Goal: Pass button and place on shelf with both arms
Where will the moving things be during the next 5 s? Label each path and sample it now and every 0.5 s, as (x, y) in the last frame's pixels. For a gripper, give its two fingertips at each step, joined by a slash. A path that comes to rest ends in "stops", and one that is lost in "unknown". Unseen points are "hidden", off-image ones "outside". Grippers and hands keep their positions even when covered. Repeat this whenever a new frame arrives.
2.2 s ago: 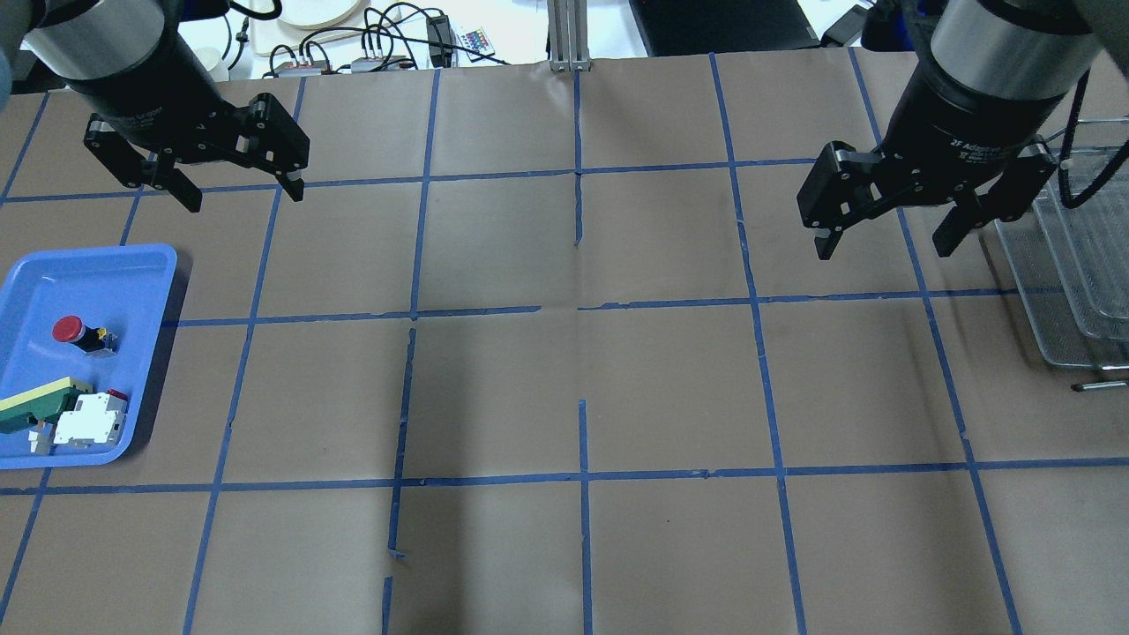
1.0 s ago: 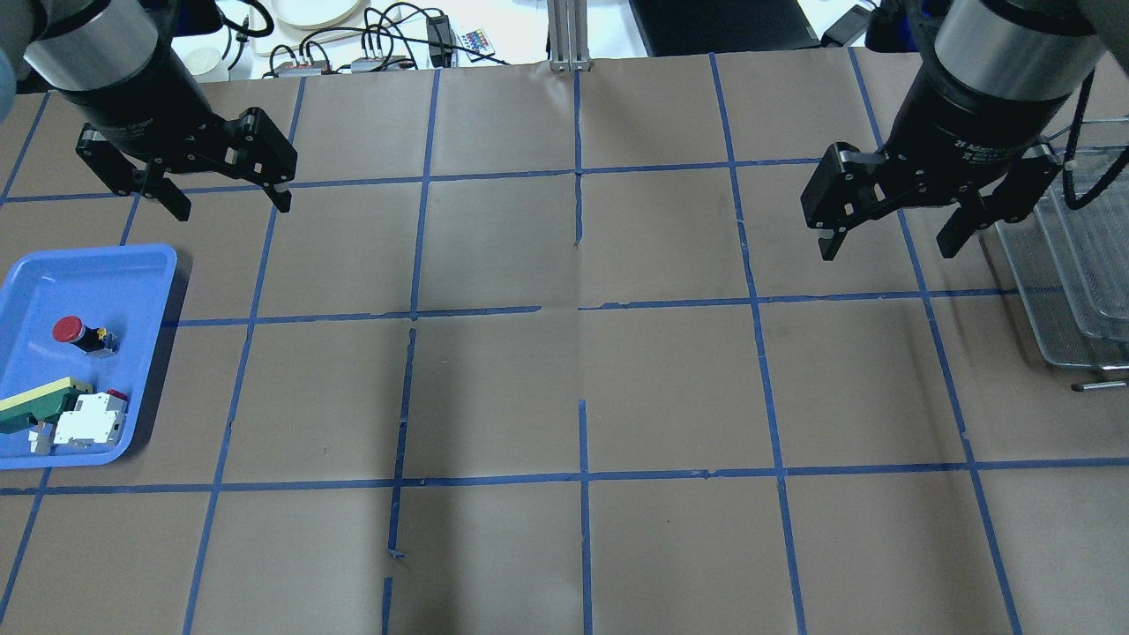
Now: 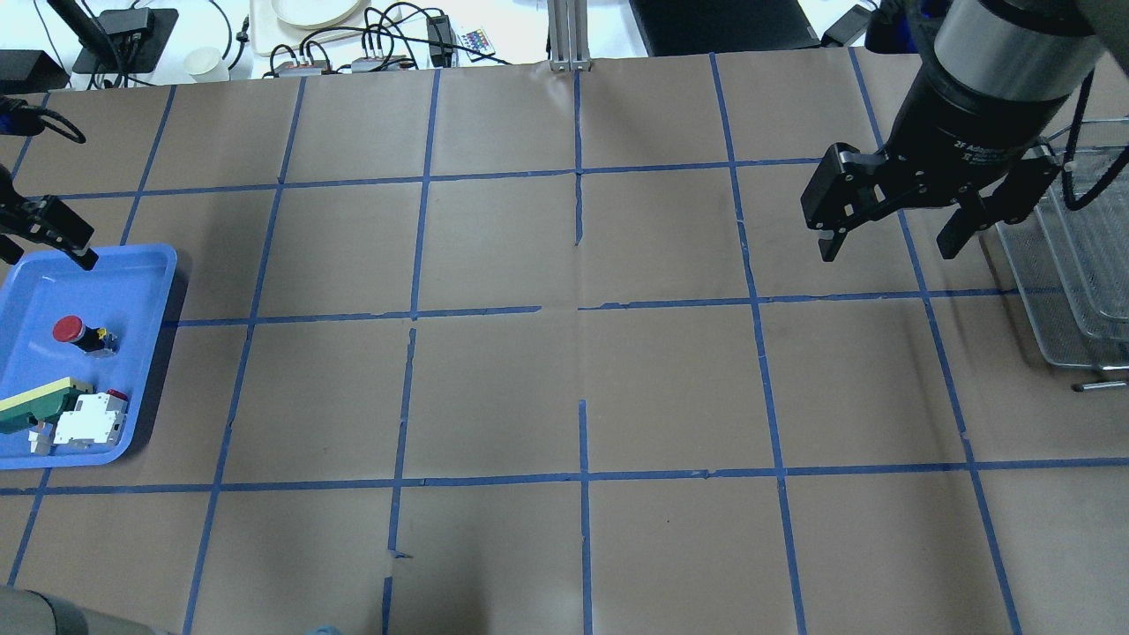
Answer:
red push button: (81, 333) (81, 333) (81, 333) (81, 333) (81, 333) (81, 333) (81, 333) (81, 333) (81, 333) (78, 312) (178, 263)
robot's left gripper: (21, 260)/(90, 265) outside/(50, 297) (4, 289)/(55, 307) (37, 308)/(86, 318) (50, 316)/(99, 327) (69, 334)/(113, 343) (61, 335)/(106, 343) (60, 337)/(106, 341) (67, 341)/(96, 343) (62, 323)/(85, 324) (165, 278)/(185, 274)
robot's right gripper: (830, 253)/(940, 252) (830, 257)/(939, 256) (830, 258)/(939, 257) (830, 258)/(939, 256) (831, 258)/(940, 257) (827, 251)/(936, 254) (794, 241)/(899, 258) (744, 212)/(834, 256) (734, 164)/(807, 235) (705, 122)/(756, 210) (717, 84)/(751, 180)

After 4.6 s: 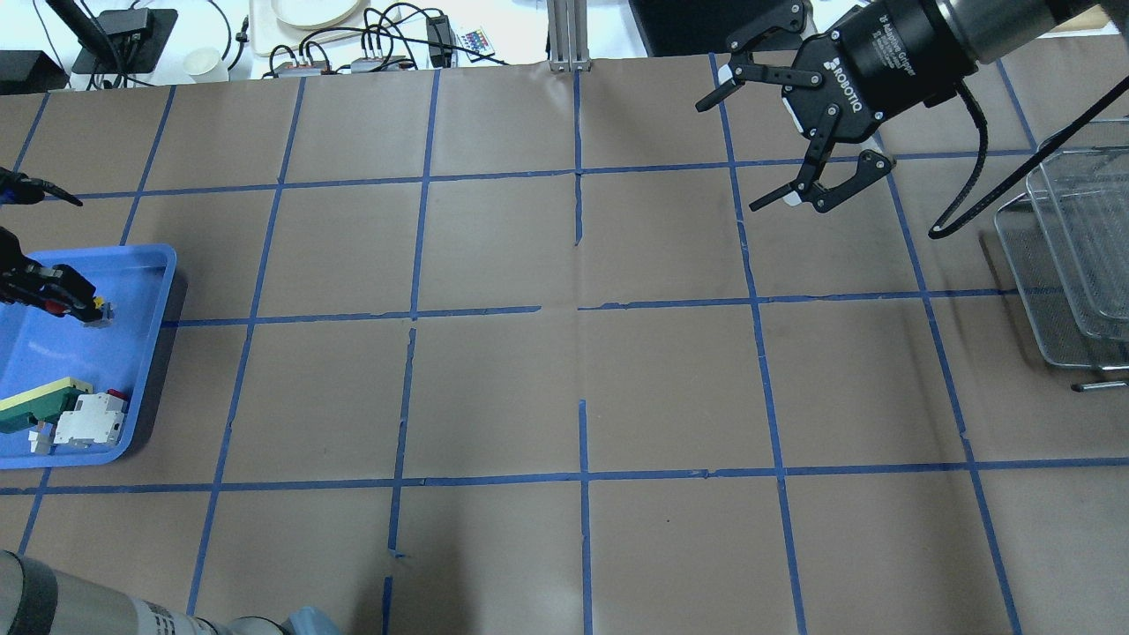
red push button: (78, 307) (204, 252) (330, 197) (450, 147) (524, 140) (546, 150) (568, 161) (583, 168) stops
robot's left gripper: (70, 314)/(93, 314) (198, 271)/(216, 265) (361, 199)/(368, 179) (453, 162)/(450, 134) (528, 158)/(518, 127) (551, 168)/(542, 141) (574, 181)/(567, 159) (587, 182)/(580, 163) stops
robot's right gripper: (705, 113)/(752, 203) (712, 86)/(744, 183) (685, 92)/(703, 190) (676, 74)/(682, 169) (673, 83)/(675, 163) (667, 90)/(670, 167) (635, 99)/(639, 176) (623, 119)/(629, 191) (628, 120)/(636, 195) (621, 122)/(627, 197) (605, 133)/(613, 208)

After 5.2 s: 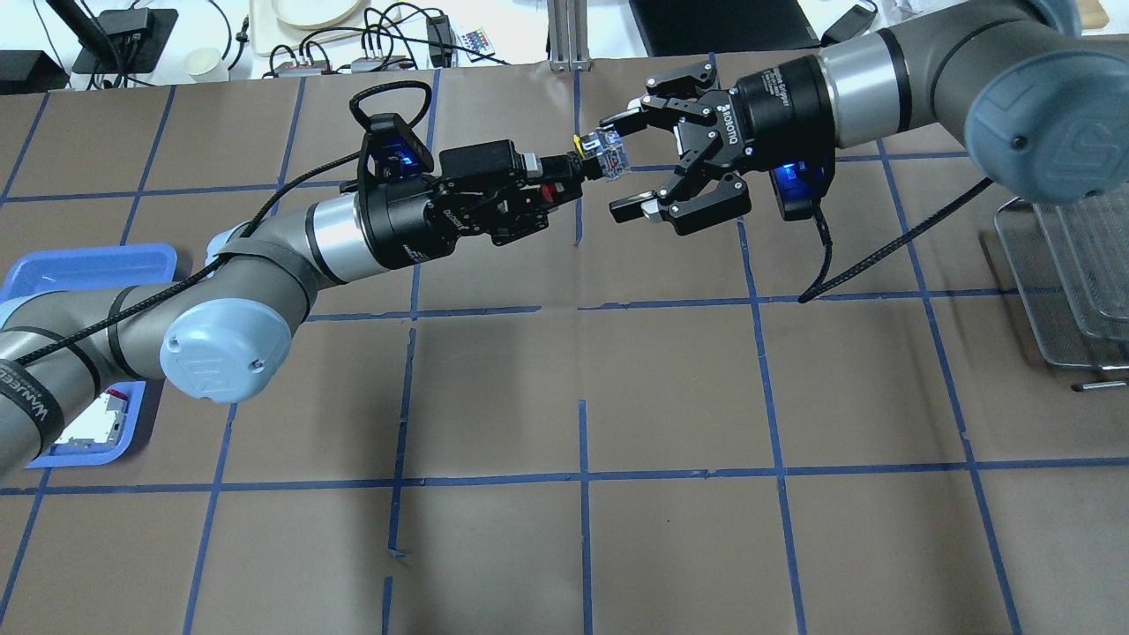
red push button: (584, 168) (584, 174) (591, 174) (599, 173) (607, 173) (707, 179) (824, 180) (989, 186) (1109, 174) (1127, 168) (1127, 183)
robot's left gripper: (587, 182)/(580, 163) (587, 182)/(580, 163) (587, 183)/(580, 163) (587, 191)/(577, 160) (578, 203)/(556, 140) (482, 214)/(476, 153) (343, 243)/(370, 200) (244, 236)/(314, 225) (233, 228)/(322, 225) (188, 219)/(282, 212) (180, 220)/(275, 212)
robot's right gripper: (604, 135)/(613, 210) (597, 146)/(602, 201) (593, 156)/(596, 188) (595, 151)/(597, 181) (616, 155)/(619, 185) (696, 128)/(701, 159) (814, 145)/(832, 176) (991, 176)/(1026, 192) outside outside outside

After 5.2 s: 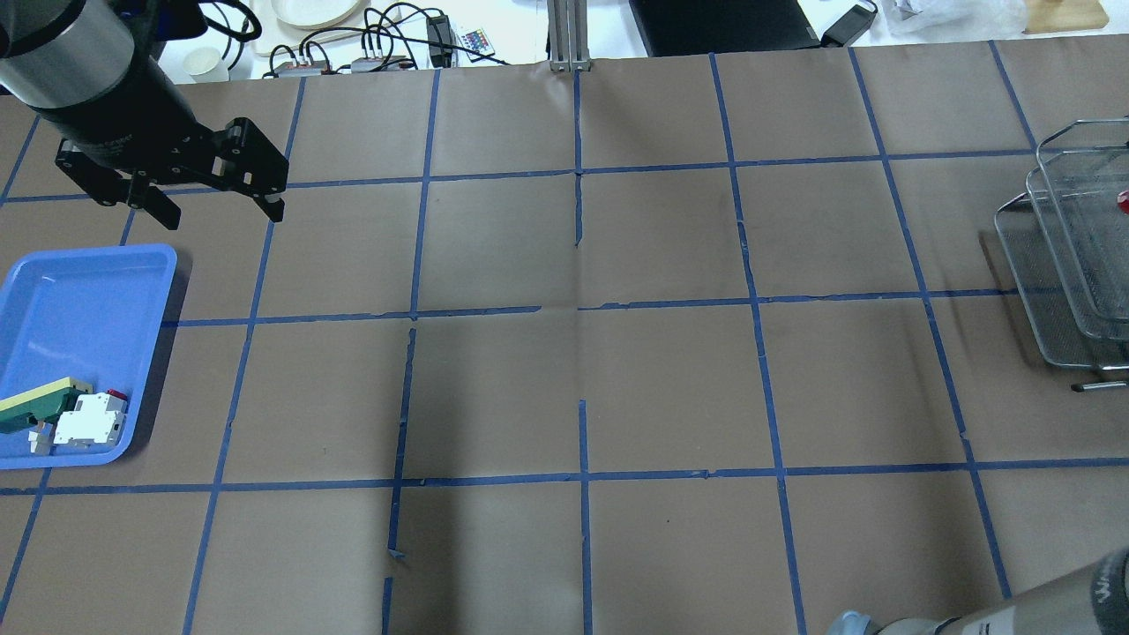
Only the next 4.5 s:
robot's right gripper: outside outside outside outside (1125, 182)/outside (933, 186)/(1038, 187) (785, 244)/(884, 243) (783, 247)/(882, 246) (790, 231)/(888, 235) (793, 228)/(891, 234)

